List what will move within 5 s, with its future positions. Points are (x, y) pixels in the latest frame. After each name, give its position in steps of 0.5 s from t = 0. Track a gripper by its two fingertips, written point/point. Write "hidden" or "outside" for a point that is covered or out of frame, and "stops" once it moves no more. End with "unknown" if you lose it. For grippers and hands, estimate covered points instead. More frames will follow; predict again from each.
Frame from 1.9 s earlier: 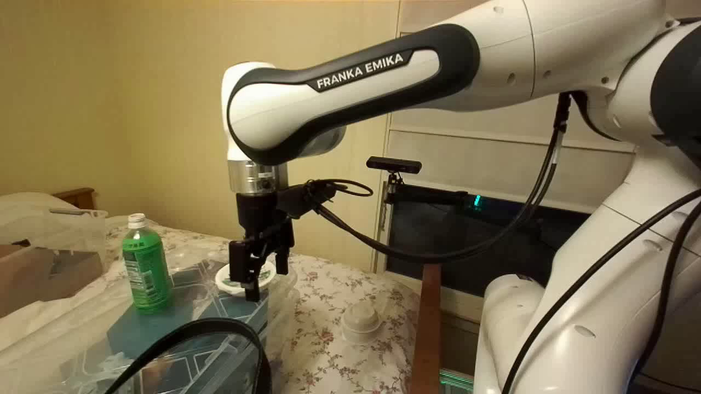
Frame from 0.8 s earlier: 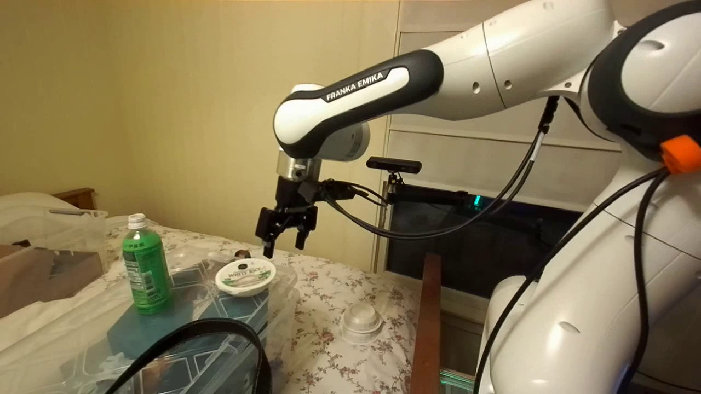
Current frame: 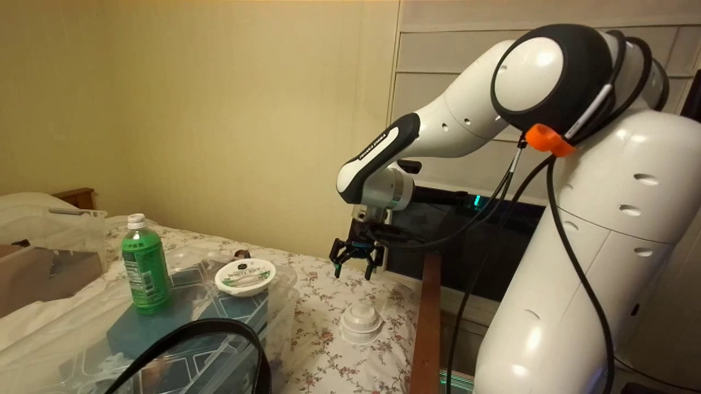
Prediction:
gripper: (367, 278)/(339, 277) (369, 283)/(341, 281) (369, 281)/(344, 275) (386, 293)/(363, 290) (387, 301)/(365, 298) (396, 309)/(373, 305) (399, 325)/(378, 317) (390, 326)/(372, 315) (385, 322)/(369, 311) (381, 322)/(371, 316) (375, 320)/(369, 317)

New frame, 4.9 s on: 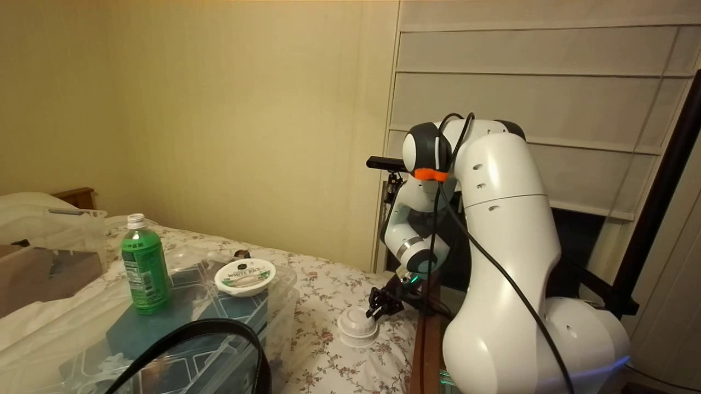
white paper bowl: (358, 323) (354, 327) (351, 334) (348, 342) (345, 348) (345, 348) (345, 348) (345, 348) (341, 349) (333, 349) (326, 348)
translucent plastic bowl: (358, 333) (356, 334) (355, 333) (354, 332) (354, 331) (354, 331) (354, 331) (354, 331) (351, 337) (346, 341) (341, 343)
gripper: (376, 320)/(369, 317) (372, 322)/(365, 319) (366, 332)/(360, 330) (369, 344)/(358, 342) (366, 311)/(346, 302) (367, 303)/(353, 299) (366, 318)/(365, 318) (360, 313)/(359, 313) (365, 326)/(365, 326) (367, 345)/(366, 345) (365, 346)/(365, 346)

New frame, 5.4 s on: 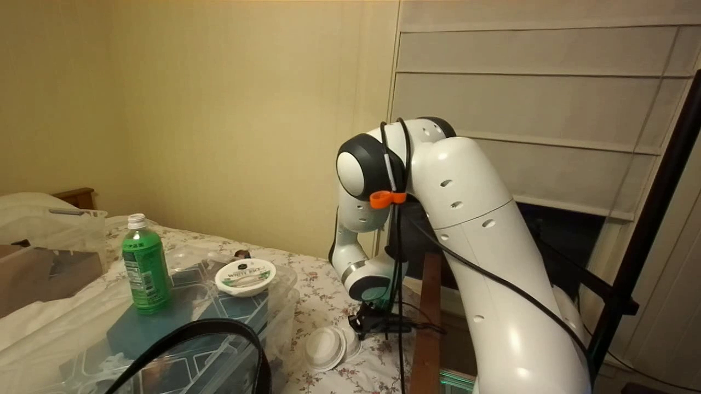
white paper bowl: (325, 348) (325, 348) (324, 349) (315, 352) (303, 352) stops
translucent plastic bowl: (341, 344) (341, 344) (340, 346) (332, 354) (318, 359) stops
gripper: (362, 338)/(361, 338) (348, 320)/(347, 320) (352, 324)/(352, 324) (355, 350)/(355, 350) (341, 363)/(341, 363) (351, 339)/(350, 339) (353, 347)/(347, 346) (345, 334)/(327, 325) (340, 345)/(316, 332) (334, 348)/(311, 333) (329, 346)/(307, 329)

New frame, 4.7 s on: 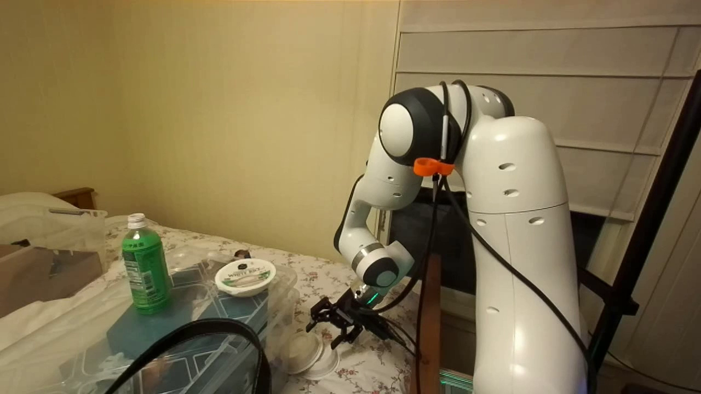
gripper: (332, 347)/(309, 332) (329, 345)/(307, 327) (328, 349)/(307, 332) (323, 357)/(303, 340) (314, 359)/(301, 349) (311, 351)/(303, 345) (326, 340)/(307, 329) (334, 342)/(312, 331) (327, 345)/(307, 337) (324, 343)/(304, 340) (314, 337)/(295, 335)

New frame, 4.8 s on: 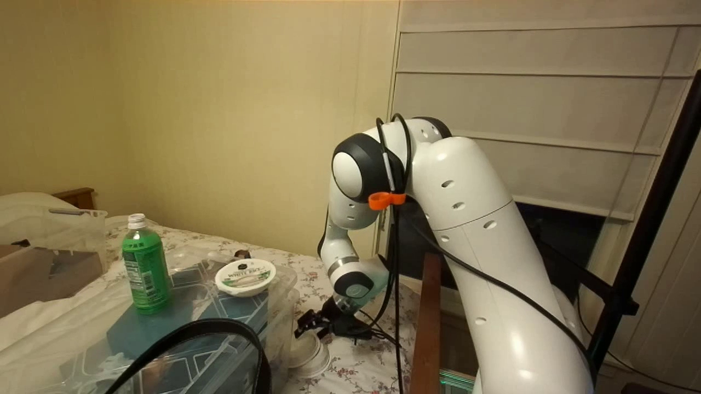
white paper bowl: (300, 349) (297, 349) (300, 352) (303, 354) (313, 335) (345, 338) (344, 329) (340, 320) (317, 305) (278, 286) (238, 267)
gripper: (318, 339)/(298, 337) (312, 338)/(297, 337) (313, 338)/(302, 336) (323, 343)/(312, 339) (335, 331)/(325, 324) (366, 330)/(355, 322) (390, 344)/(378, 335) (385, 328)/(373, 314) (334, 313)/(325, 295) (269, 305)/(262, 287) (254, 277)/(249, 262)

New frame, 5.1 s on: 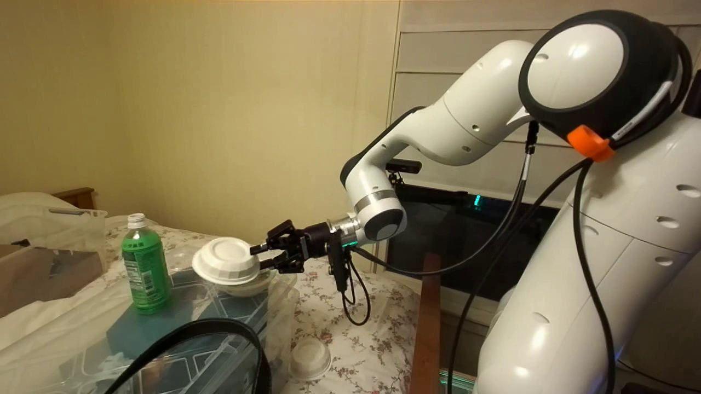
white paper bowl: (228, 262) (242, 255) (247, 267) (251, 260) (251, 260) (251, 260) (251, 260) (251, 261) (249, 262) (241, 265) (233, 274)
sealed white rice bowl with label: (245, 277) (245, 277) (248, 281) (255, 282) (255, 282) (255, 282) (255, 282) (255, 282) (253, 284) (247, 289) (238, 298)
gripper: (257, 270)/(252, 256) (270, 262)/(263, 251) (274, 271)/(264, 258) (280, 272)/(263, 249) (280, 273)/(262, 251) (267, 263)/(253, 238) (279, 234)/(266, 216) (278, 239)/(261, 227) (270, 260)/(250, 251) (261, 265)/(241, 256) (257, 274)/(237, 267)

